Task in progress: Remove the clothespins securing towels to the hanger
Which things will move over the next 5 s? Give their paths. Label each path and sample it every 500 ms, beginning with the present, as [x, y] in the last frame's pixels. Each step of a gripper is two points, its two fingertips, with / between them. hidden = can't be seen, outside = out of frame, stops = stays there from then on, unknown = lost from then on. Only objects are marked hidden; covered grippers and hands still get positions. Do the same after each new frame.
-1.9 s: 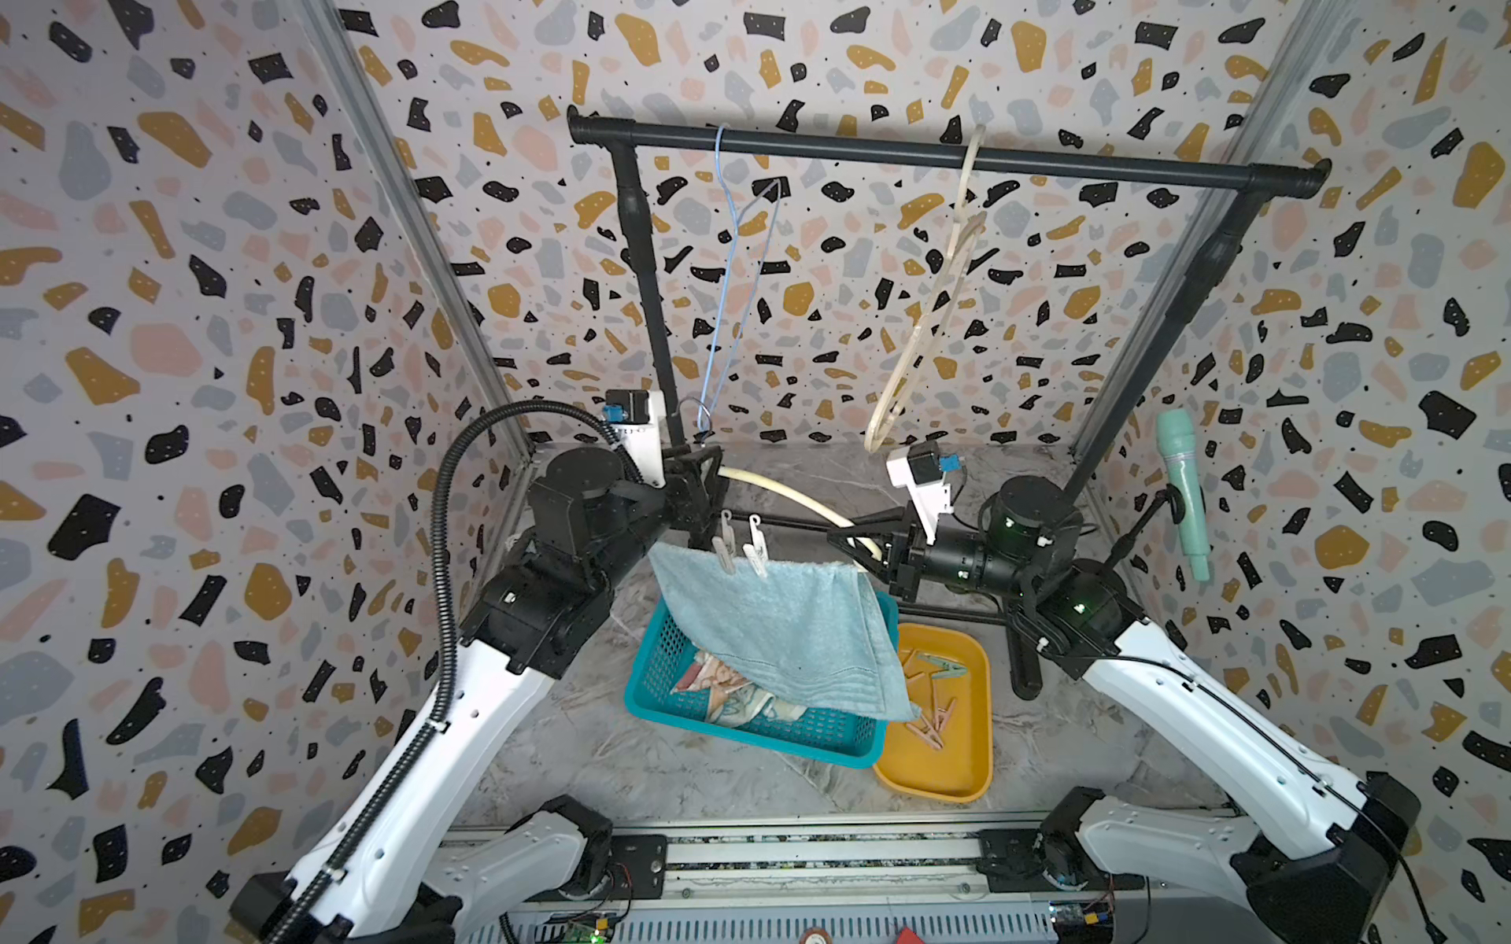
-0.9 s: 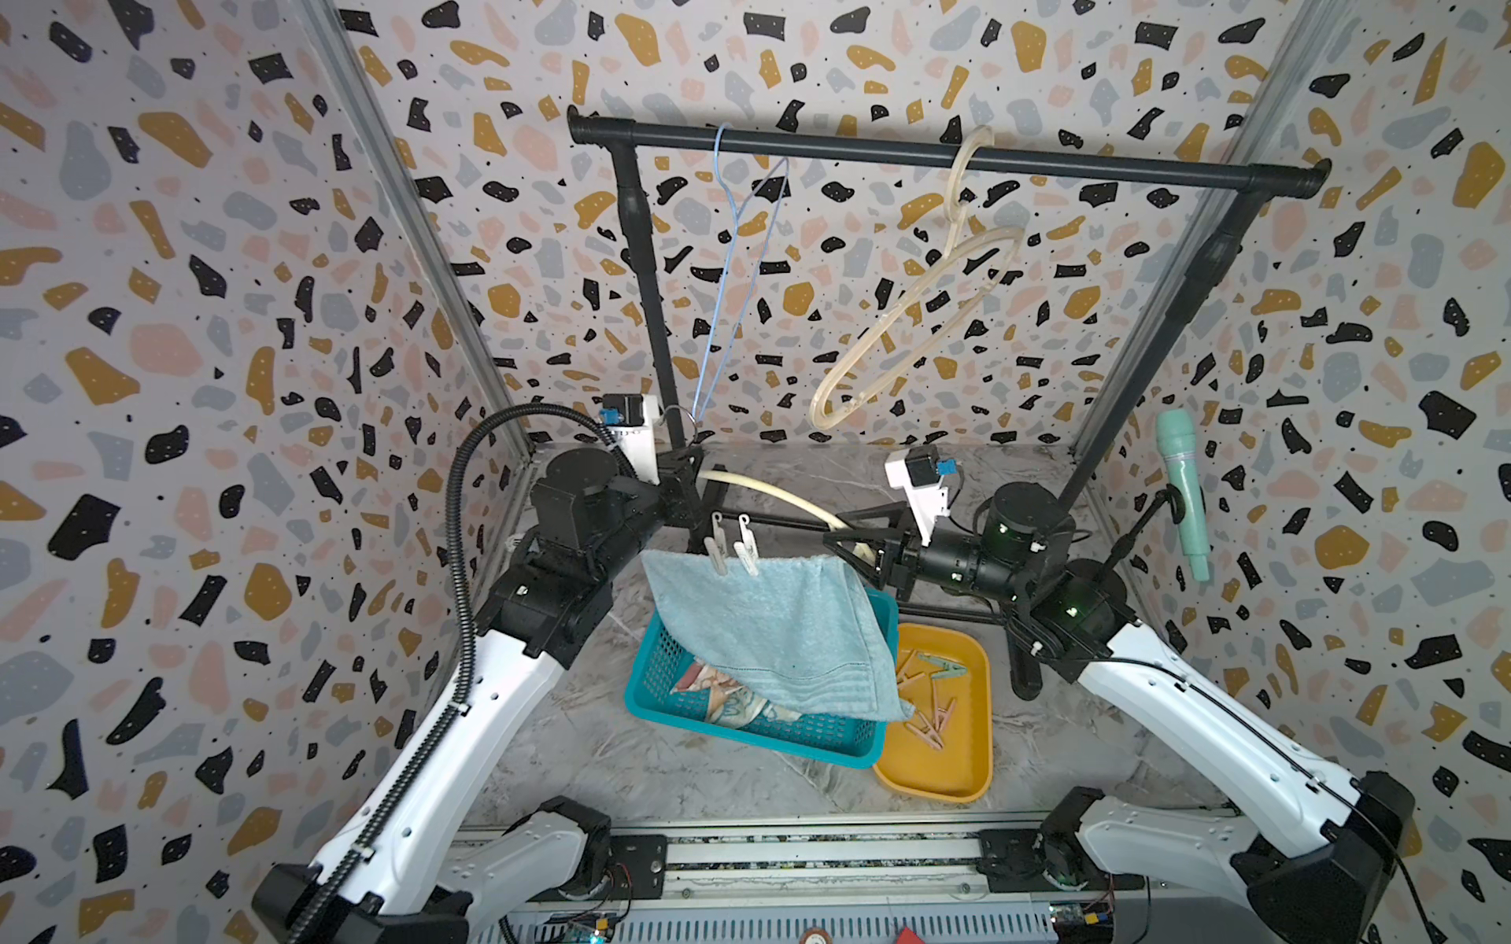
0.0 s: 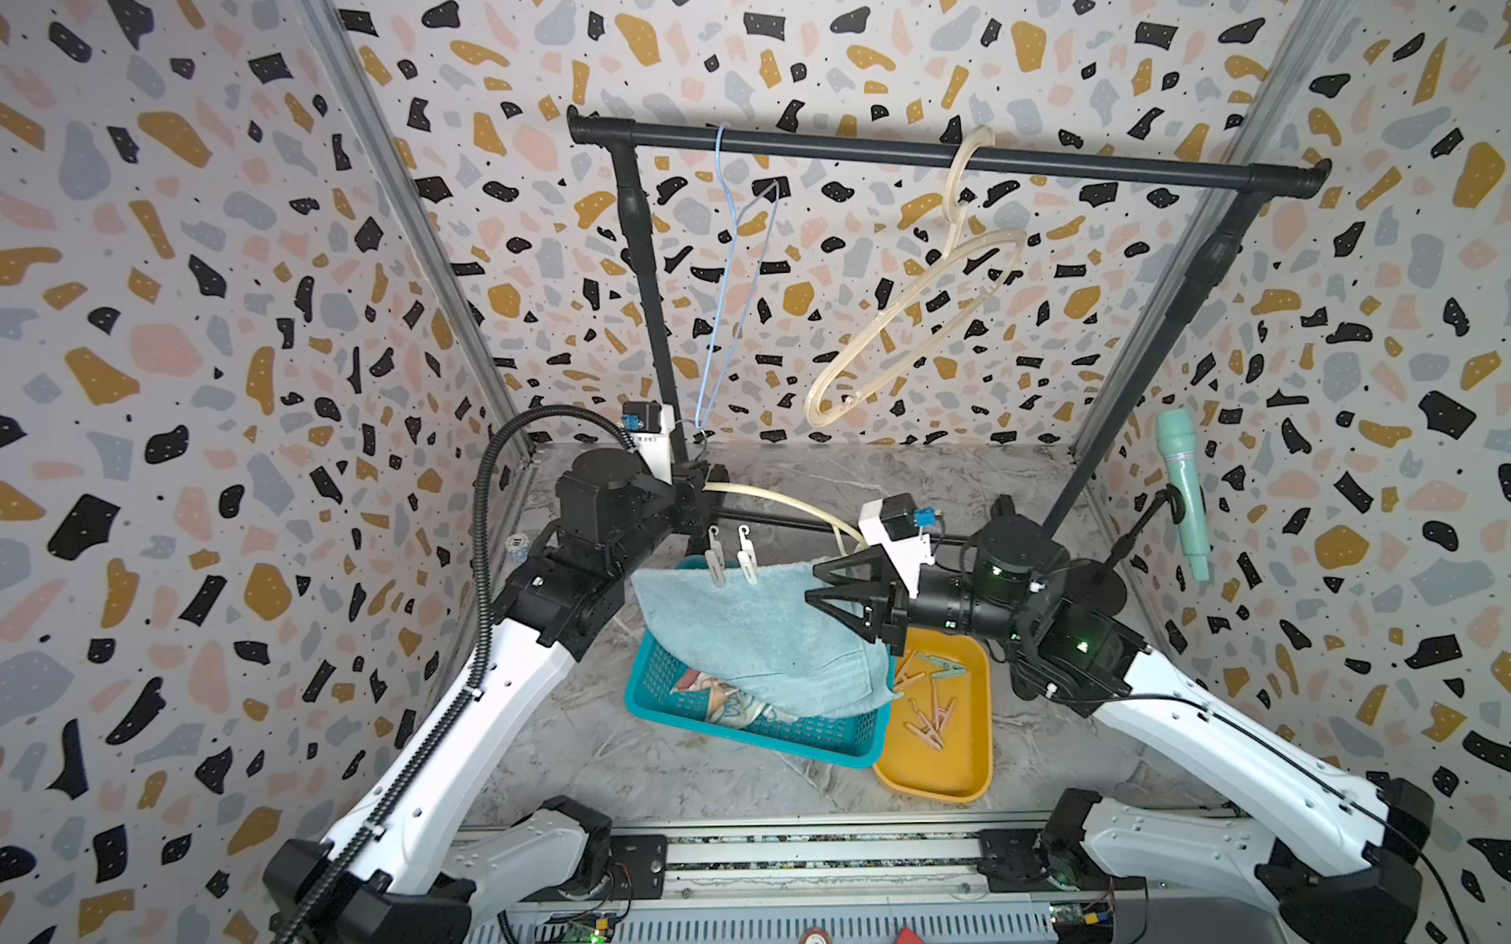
white clothespin: [746, 555] [751, 557] [755, 559] [760, 562] [765, 562] [767, 562] [767, 562] [769, 560] [773, 562] stops
beige clothespin: [715, 557] [719, 560] [723, 563] [727, 566] [732, 565] [734, 564] [734, 566] [736, 565] [740, 566] stops
robot's left gripper: [703, 466]/[705, 466] [717, 476]/[719, 476] [720, 477]/[722, 477] [723, 473]/[725, 473] [730, 474]/[731, 474] [732, 475]/[734, 475] [733, 475]/[735, 475] [736, 470]/[737, 470] [740, 474]/[741, 474] [747, 474]/[748, 475] [760, 480]/[762, 480]
robot's right gripper: [806, 596]/[813, 573] [752, 625]/[768, 596] [750, 598]/[773, 571] [746, 591]/[769, 567] [746, 583]/[771, 558] [740, 585]/[762, 562] [751, 581]/[769, 558] [759, 579]/[784, 551] [752, 588]/[774, 562] [758, 581]/[775, 559] [763, 578]/[777, 558]

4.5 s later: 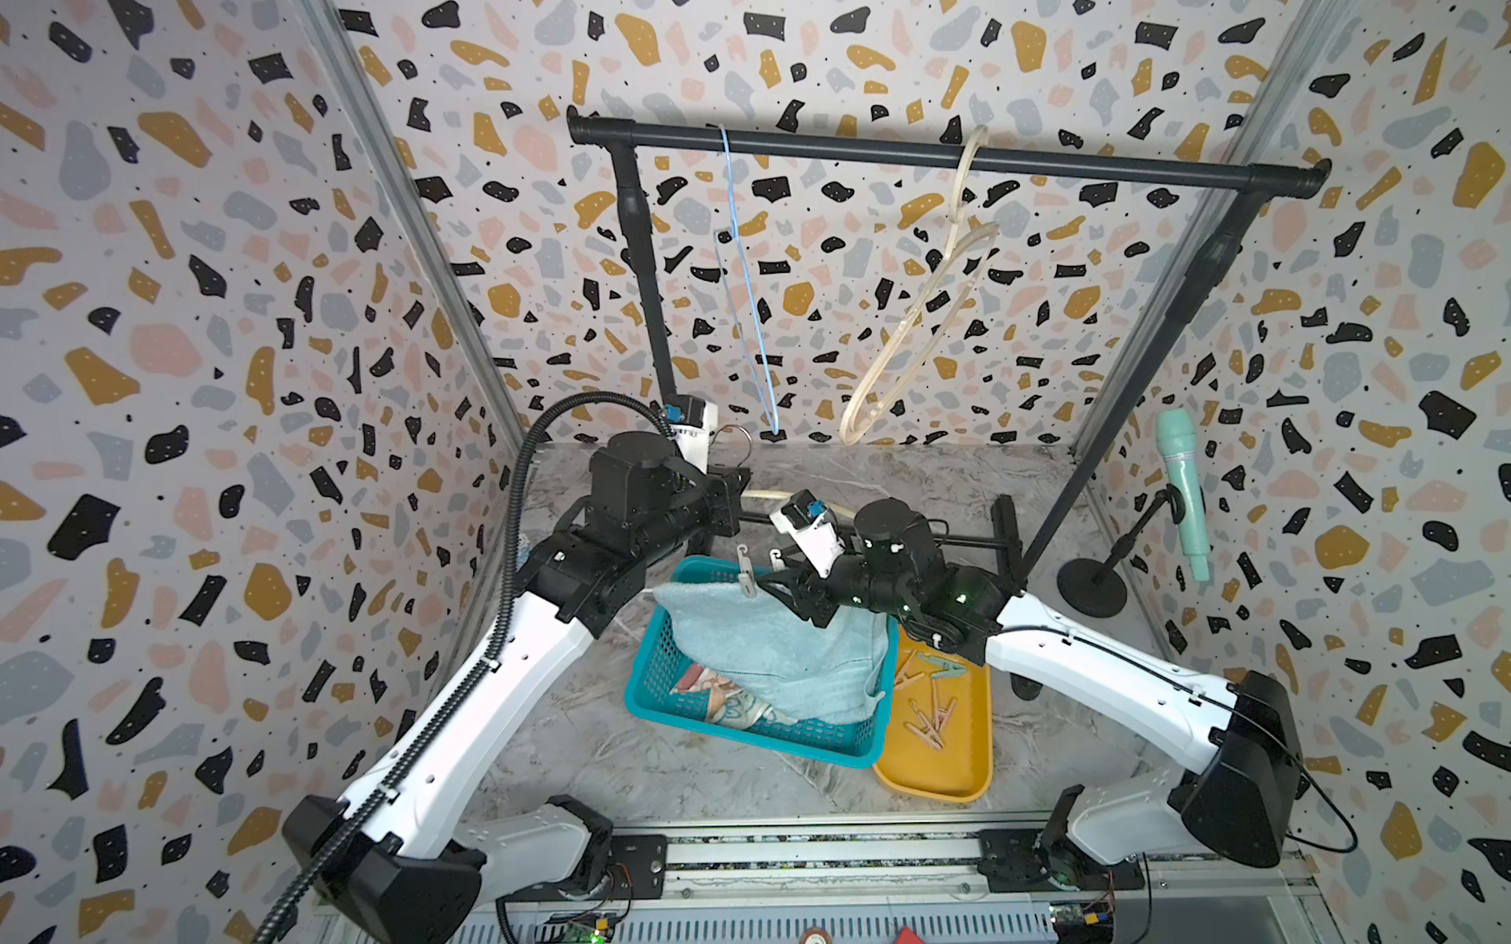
white clothespin: [777, 566] [779, 570] [782, 573] [784, 576] [784, 576] [788, 578] [810, 589] [832, 600] [867, 610] [905, 623] [921, 648]
robot's right gripper: [758, 581]/[775, 559] [763, 578]/[777, 558] [763, 581]/[774, 563] [765, 578]/[772, 567] [765, 573]/[771, 563] [765, 566]/[771, 556] [774, 561]/[781, 551] [808, 580]/[815, 571] [862, 576]/[871, 569] [897, 592]/[907, 588] [918, 619]/[929, 617]

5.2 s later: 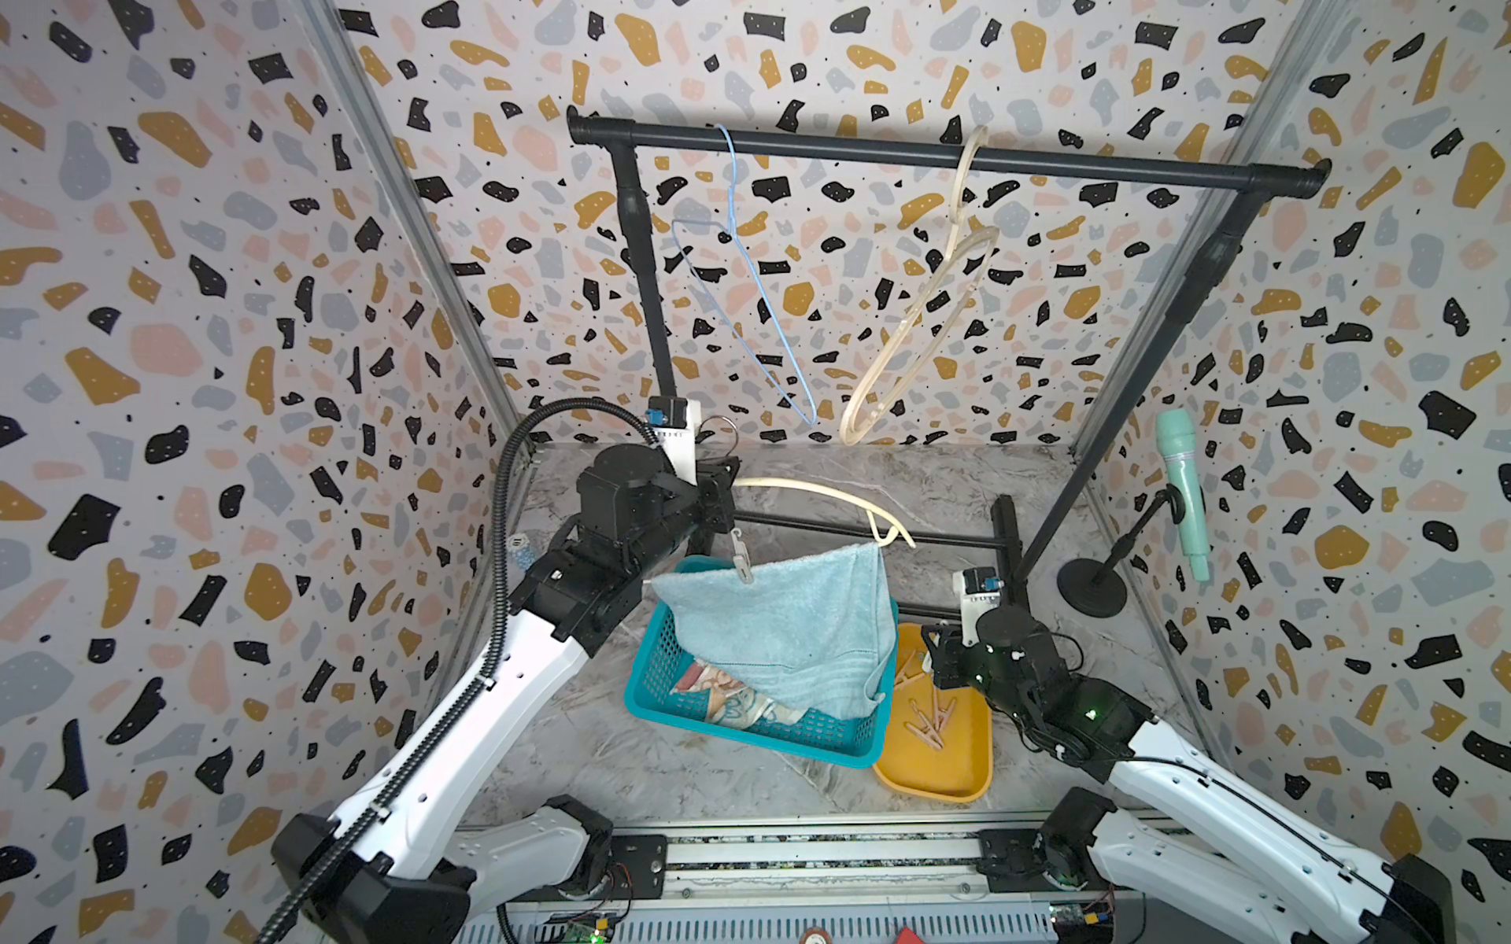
white clothespin: [928, 658] [922, 674] [916, 689] [911, 701] stops
robot's right gripper: [925, 630]/[935, 629] [922, 661]/[932, 660] [915, 682]/[924, 682] [897, 685]/[917, 686] [896, 671]/[919, 672] [907, 639]/[933, 638] [899, 619]/[924, 610] [863, 623]/[885, 606] [816, 606]/[838, 583] [772, 593]/[795, 567] [752, 586]/[773, 558]

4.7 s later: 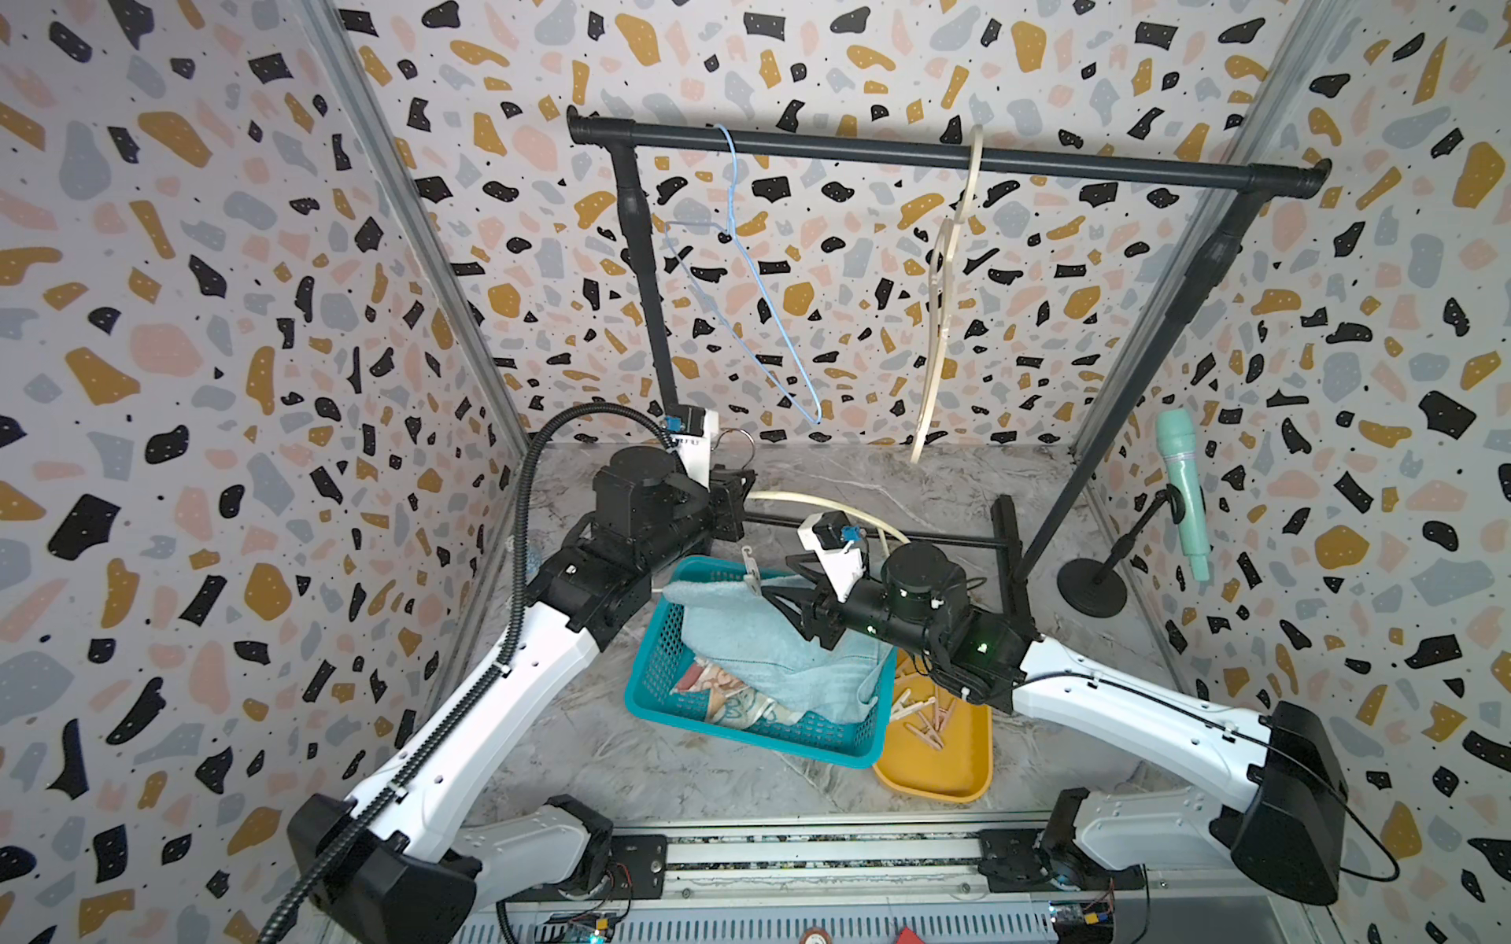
robot's right gripper: [764, 589]/[786, 562] [743, 587]/[764, 558] [738, 586]/[759, 556] [734, 585]/[755, 554] [728, 582]/[749, 552] [726, 588]/[746, 558] [725, 586]/[741, 561] [726, 585]/[739, 564] [727, 582]/[738, 566] stops

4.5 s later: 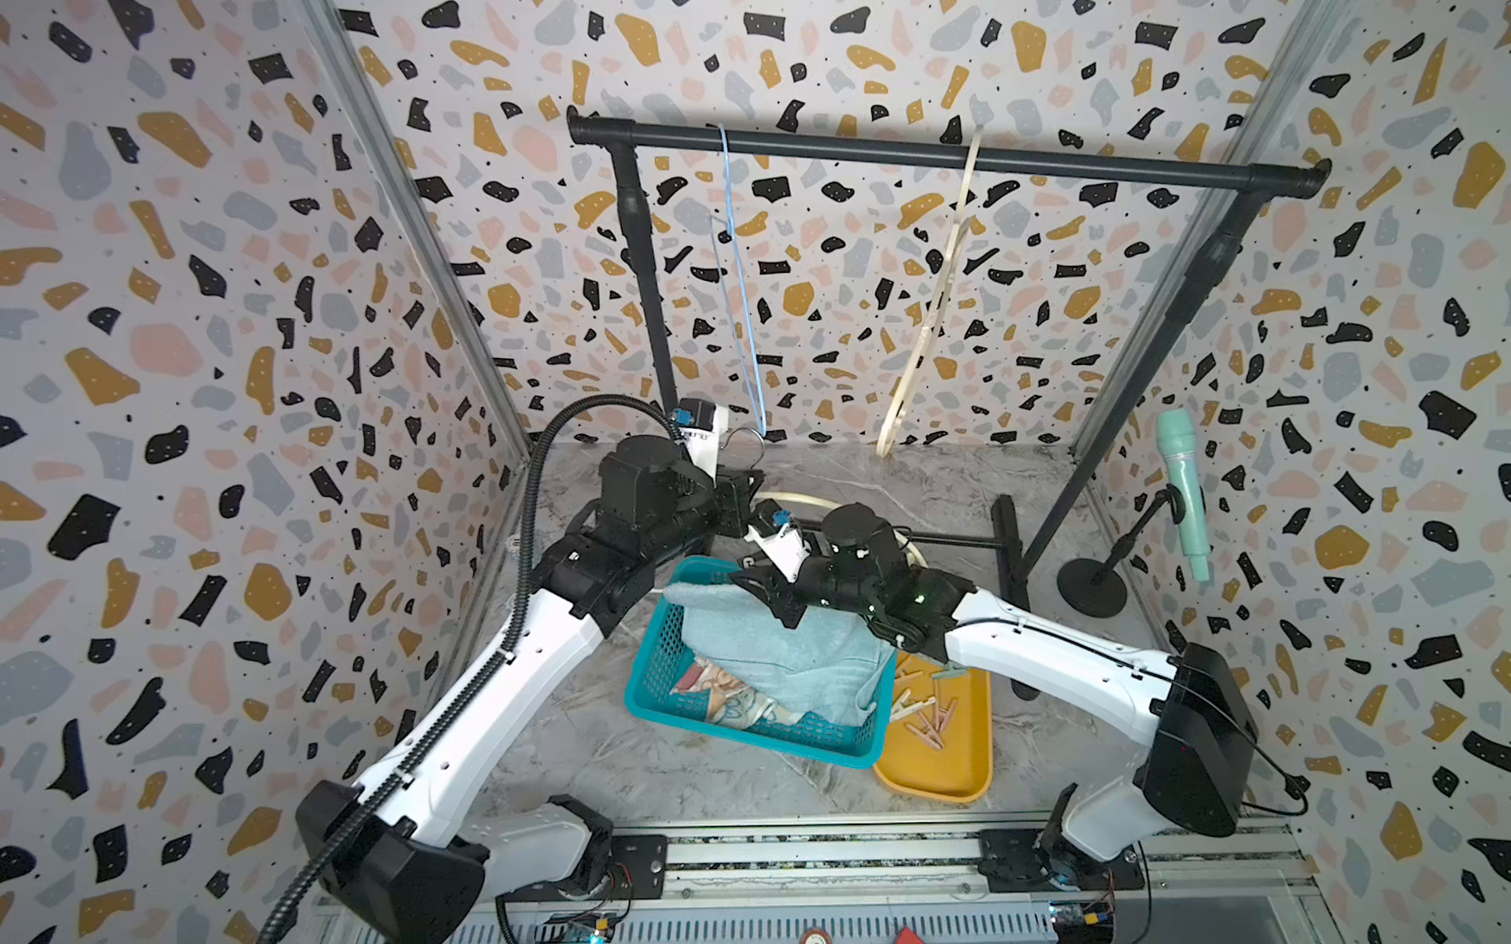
beige clothespin: [753, 566] [751, 560] [748, 554] [746, 548] [753, 557] [779, 571] [816, 587] [866, 596] [905, 624] [942, 658] [943, 681]
robot's right gripper: [730, 578]/[737, 567] [731, 573]/[737, 563] [731, 562]/[738, 553] [736, 548]/[743, 539] [744, 558]/[750, 549] [770, 571]/[776, 562] [807, 581]/[814, 574] [856, 595]/[865, 590] [925, 602]/[934, 602] [941, 648]/[950, 649] [942, 670]/[957, 672]

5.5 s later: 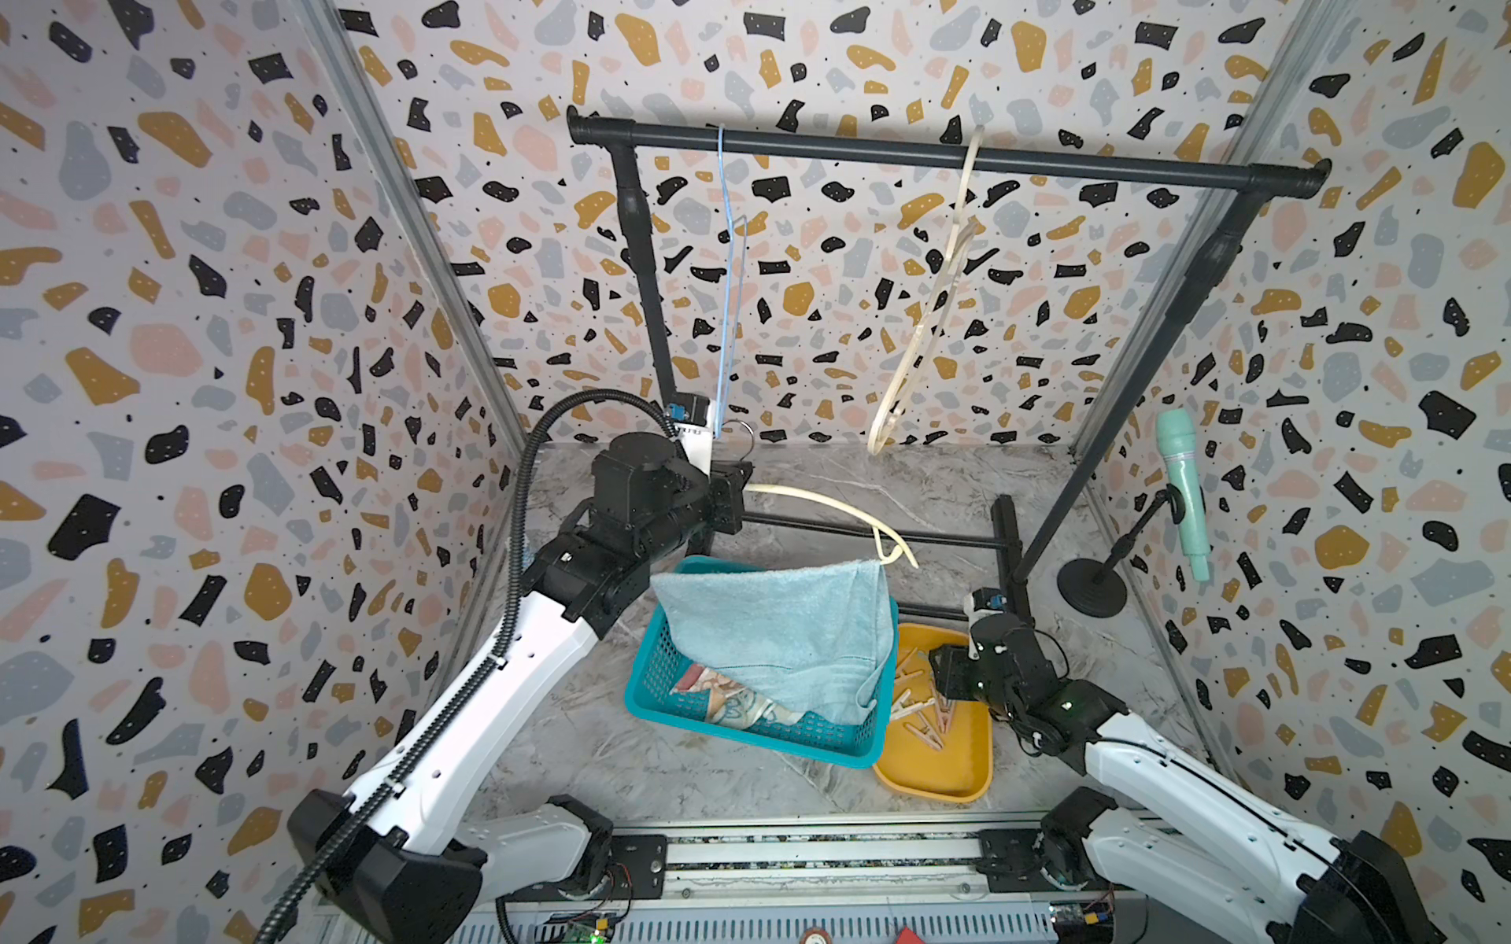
light blue towel: [784, 632] [783, 631] [781, 630] [780, 630] [779, 630] [779, 630] [785, 628] [803, 628] [831, 618] [857, 601] [883, 588]
cream hanger with metal hook: [781, 529] [779, 527] [777, 526] [777, 526] [777, 526] [777, 524] [773, 522] [765, 524] [767, 516] [762, 514] [752, 514]
robot's left gripper: [749, 468]/[750, 468] [745, 467]/[747, 467] [745, 465]/[747, 465] [745, 466]/[747, 466] [745, 466]/[747, 466] [744, 463]/[746, 463] [734, 460]/[736, 460] [722, 460]/[724, 460] [723, 449]/[725, 449] [718, 448]/[720, 448] [688, 457]/[690, 457]
robot's right gripper: [932, 655]/[960, 657] [914, 616]/[935, 612] [870, 622]/[887, 612] [861, 606]/[879, 596] [850, 597]/[865, 589] [842, 594]/[844, 592] [844, 592]/[845, 592] [873, 580]/[873, 580] [903, 562]/[903, 562] [921, 553]/[921, 552] [965, 535]/[966, 535]

